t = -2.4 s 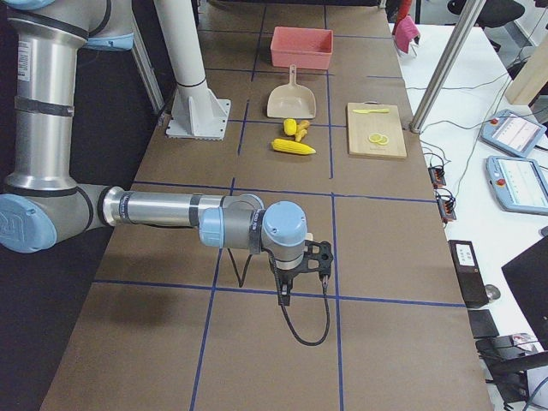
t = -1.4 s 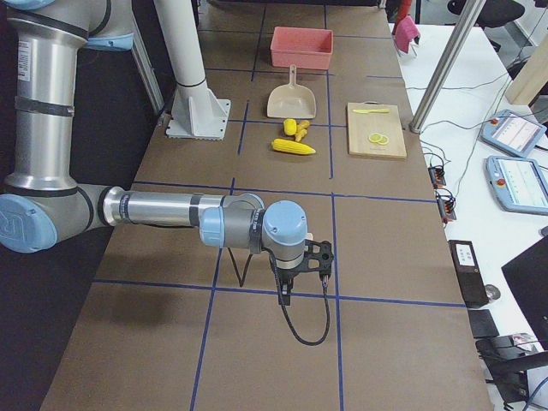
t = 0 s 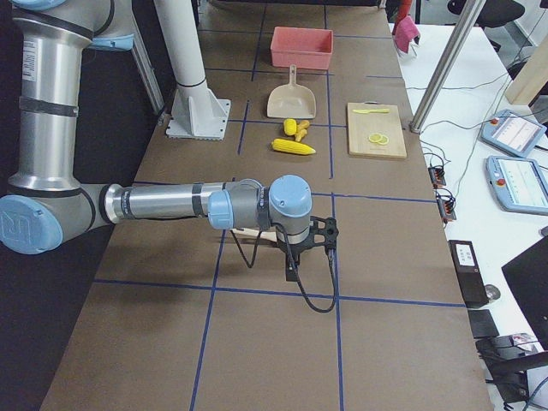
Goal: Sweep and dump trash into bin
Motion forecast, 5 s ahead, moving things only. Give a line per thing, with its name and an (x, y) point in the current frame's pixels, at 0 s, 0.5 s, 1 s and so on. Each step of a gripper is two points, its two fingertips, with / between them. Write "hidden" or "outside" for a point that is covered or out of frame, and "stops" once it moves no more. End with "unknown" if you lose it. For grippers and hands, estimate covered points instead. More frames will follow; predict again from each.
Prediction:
beige hand brush with black bristles: (277, 238) (277, 238) (277, 238) (277, 238) (277, 238) (277, 238) (277, 238) (277, 238) (279, 233) (284, 221) (291, 207)
robot's left gripper: outside/(322, 2) (336, 3)/(326, 10) (333, 22)/(321, 27) (328, 32)/(315, 36) (327, 35)/(313, 39) (325, 41)/(311, 44) (324, 43)/(309, 47) (323, 44)/(309, 47) (324, 44)/(309, 47) (324, 44)/(308, 46) (316, 57)/(298, 57)
robot's right gripper: (295, 246)/(294, 276) (302, 231)/(303, 260) (299, 221)/(300, 250) (283, 216)/(280, 243) (269, 218)/(263, 241) (262, 221)/(256, 243) (261, 225)/(256, 246) (260, 231)/(257, 242) (259, 232)/(258, 238) (265, 215)/(264, 222) (274, 199)/(274, 205)

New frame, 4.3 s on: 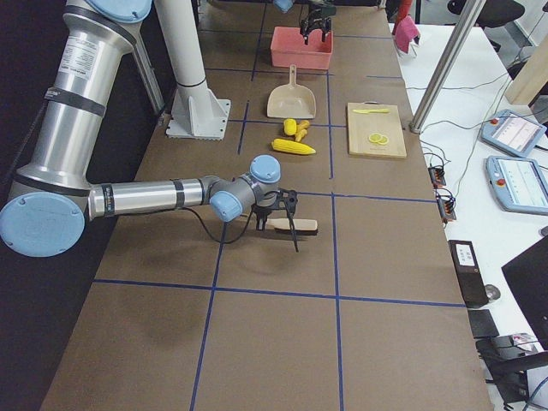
beige hand brush with black bristles: (282, 225) (289, 212) (296, 199) (301, 188) (301, 186) (301, 184) (300, 183) (297, 181) (295, 178) (292, 174) (287, 165)
robot's left gripper: (324, 43)/(309, 46) (319, 51)/(302, 51) (313, 65)/(295, 65) (308, 75)/(291, 74) (305, 80)/(288, 78) (303, 81)/(287, 80) (302, 82)/(288, 81) (302, 82)/(296, 82) stops
robot's right gripper: (263, 221)/(262, 227) (270, 205)/(269, 211) (280, 190)/(279, 196) (282, 185)/(281, 191) (281, 184)/(281, 190) (281, 182)/(281, 188) (281, 180)/(281, 186) (281, 180)/(281, 186) (279, 175)/(279, 181) (275, 171)/(274, 176) (268, 162)/(268, 167)

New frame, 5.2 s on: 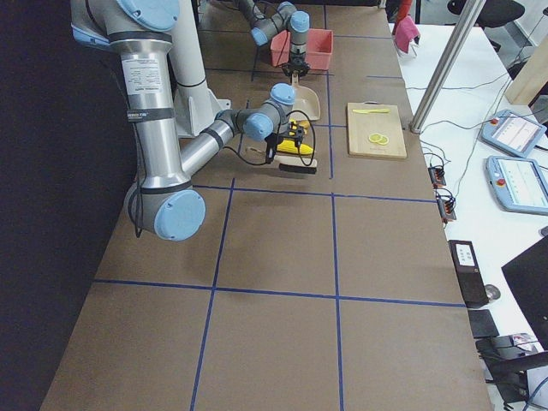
beige hand brush with black bristles: (285, 161) (281, 156) (278, 151) (275, 145) (274, 138) (276, 129) (279, 120) (281, 110) (285, 106) (290, 103) (297, 106)
beige dustpan: (295, 100) (294, 101) (293, 102) (294, 102) (295, 101) (295, 102) (293, 103) (292, 103) (289, 105) (285, 107) (288, 96)
yellow corn cob: (293, 147) (294, 146) (294, 145) (294, 141) (292, 135) (292, 126) (291, 117) (290, 108) (287, 108) (282, 112) (286, 103)
small yellow lemon-like toy: (289, 127) (289, 127) (289, 127) (290, 126) (290, 124) (290, 117) (289, 109) (288, 101) (284, 102) (279, 106) (283, 98)
tan ginger root: (302, 130) (302, 130) (302, 130) (304, 127) (306, 122) (307, 118) (307, 115) (307, 111) (304, 113) (300, 116) (303, 106)
robot's left gripper: (299, 83)/(293, 83) (297, 84)/(292, 84) (297, 85)/(291, 85) (300, 84)/(294, 84) (301, 83)/(295, 83) (299, 85)/(293, 85) (298, 86)/(292, 86) (297, 87)/(292, 87) (291, 90)/(285, 89) stops
robot's right gripper: (268, 158)/(268, 163) (264, 152)/(263, 156) (261, 149)/(261, 153) (259, 144)/(259, 147) (259, 137)/(259, 141) (257, 125)/(257, 129) (262, 114)/(262, 118) (266, 108)/(266, 112) (269, 105)/(269, 109) (273, 101)/(273, 105) (281, 104)/(280, 108)

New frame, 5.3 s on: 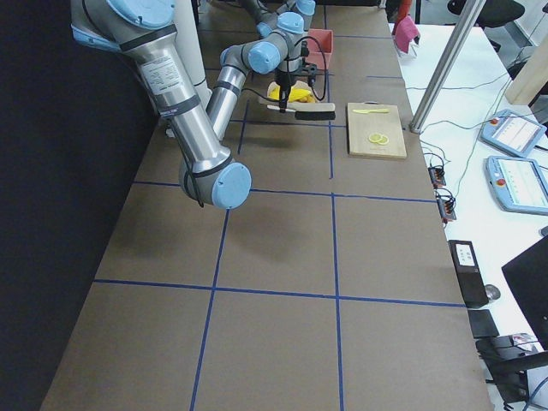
beige hand brush with black bristles: (302, 110) (302, 125) (302, 142) (302, 159) (300, 173) (295, 182) (290, 191) (285, 201) (284, 208) (282, 215) (281, 224)
beige dustpan: (291, 87) (307, 63) (314, 39) (320, 16) (323, 2) (320, 2) (318, 3) stops
yellow corn cob: (290, 95) (306, 67) (312, 43) (316, 18) (317, 3) (314, 4) (312, 6) (311, 10) (303, 31) (295, 51) (294, 51)
small yellow lemon-like toy: (287, 91) (305, 63) hidden hidden hidden hidden (307, 1) (305, 3) (297, 24) (289, 45) (285, 45)
tan ginger root: (307, 98) (320, 71) hidden hidden hidden hidden hidden hidden hidden (311, 51) (310, 51)
robot's left gripper: (293, 81)/(287, 80) (300, 56)/(294, 56) (299, 31)/(294, 31) (303, 6)/(298, 7) outside outside outside outside outside outside outside
robot's right gripper: (283, 108)/(283, 113) (283, 124)/(283, 129) (283, 143)/(283, 148) (284, 161)/(284, 166) (279, 172)/(279, 178) (274, 178)/(274, 184) (270, 187)/(269, 192) (266, 197)/(265, 203) (265, 206)/(264, 212) (263, 210)/(262, 216) (260, 218)/(260, 225)

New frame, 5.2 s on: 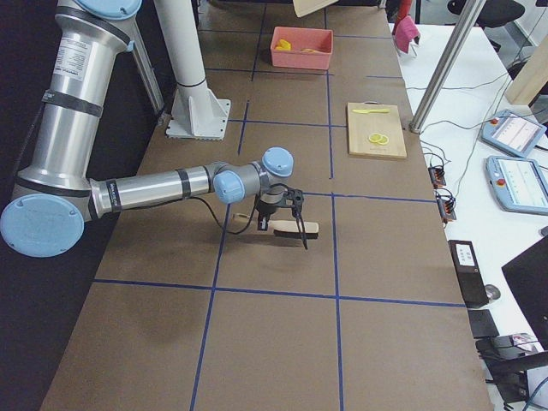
beige hand brush with black bristles: (281, 227) (282, 231) (282, 235) (282, 237) (282, 238) (281, 239) (280, 238) stops
beige dustpan: (314, 2) (315, 2) (316, 2) (316, 2) (317, 2) (317, 2) (317, 2) (317, 2) (315, 10) (312, 21) (309, 31)
robot's left gripper: outside outside outside outside outside outside outside outside outside outside (311, 10)/(305, 11)
robot's right gripper: (261, 223)/(261, 229) (265, 232)/(264, 238) (264, 230)/(263, 236) (264, 233)/(263, 239) (264, 233)/(263, 239) (262, 234)/(261, 241) (263, 231)/(261, 242) (267, 219)/(265, 242) (283, 217)/(281, 241) (299, 217)/(298, 243) (309, 216)/(309, 242)

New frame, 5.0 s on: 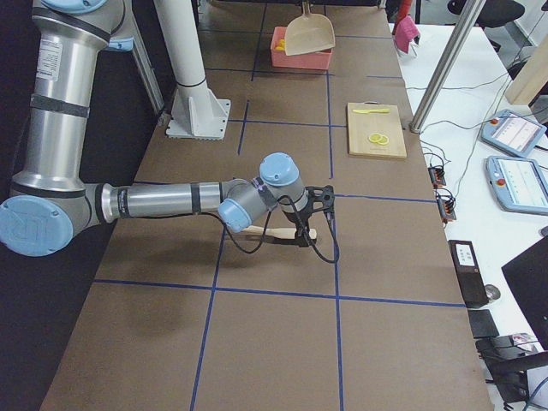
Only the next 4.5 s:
beige dustpan: (309, 32) (305, 49) (301, 66) (300, 81) (300, 91) (298, 97) stops
robot's left gripper: (311, 11)/(305, 12) (309, 31)/(303, 31) (306, 51)/(300, 51) (307, 63)/(301, 62) (308, 74)/(302, 74) (304, 78)/(298, 78) (302, 82)/(295, 81) (308, 80)/(291, 78) (313, 69)/(295, 70) (324, 45)/(308, 51)
robot's right gripper: (309, 216)/(309, 243) (305, 225)/(307, 252) (293, 243)/(296, 272) (285, 266)/(287, 296) (286, 265)/(289, 295) (287, 265)/(289, 295) (288, 264)/(290, 294) (290, 263)/(292, 293) (291, 261)/(294, 292) (292, 259)/(296, 289)

